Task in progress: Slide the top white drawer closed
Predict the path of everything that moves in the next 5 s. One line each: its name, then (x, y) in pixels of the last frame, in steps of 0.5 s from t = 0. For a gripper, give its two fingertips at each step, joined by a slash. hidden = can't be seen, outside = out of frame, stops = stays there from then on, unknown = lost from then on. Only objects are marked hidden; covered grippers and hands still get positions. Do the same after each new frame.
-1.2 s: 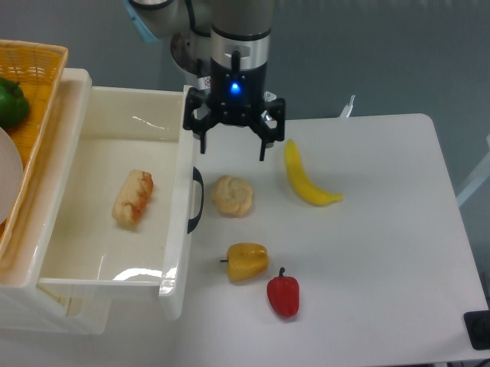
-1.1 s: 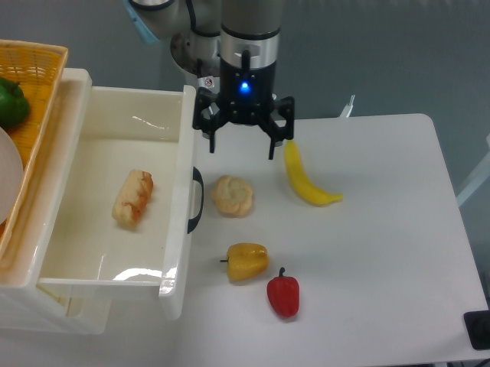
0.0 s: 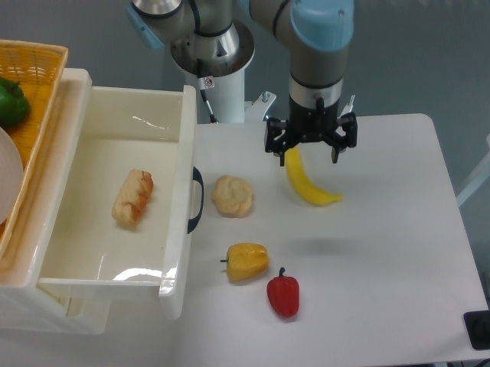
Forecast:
white drawer with black handle: (116, 197) (116, 197) (116, 197) (116, 197) (116, 197) (116, 197) (116, 197) (114, 196) (106, 196) (93, 196) (78, 196)
oblong bread roll: (132, 198) (132, 198) (132, 198) (132, 198) (132, 198) (132, 198) (132, 198) (130, 196) (123, 196) (111, 196) (98, 196)
gripper: (332, 158)/(284, 161) (331, 175)/(287, 184) (304, 198)/(263, 207) (284, 211)/(243, 218) (265, 220)/(223, 224) (261, 220)/(220, 223) (253, 224)/(212, 225) (249, 225)/(208, 226) (247, 225)/(206, 226) (234, 226)/(191, 224) (221, 226)/(178, 223)

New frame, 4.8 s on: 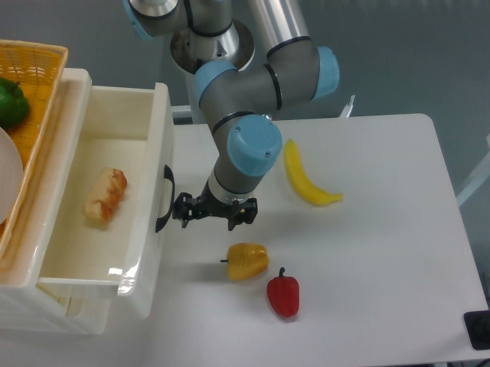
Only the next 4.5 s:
white drawer with black handle: (87, 196) (68, 196) (50, 195) (38, 195) (30, 195) (22, 194) (17, 194) stops
oblong bread roll: (105, 196) (90, 196) (74, 194) (64, 194) (59, 194) hidden hidden hidden hidden hidden
gripper: (228, 226)/(185, 224) (212, 227)/(168, 222) (198, 226)/(153, 220) (188, 226)/(143, 218) (181, 222)/(136, 214) (173, 221)/(127, 213) (168, 221)/(122, 212) (171, 222)/(125, 213) (222, 226)/(176, 217) (292, 206)/(244, 202)

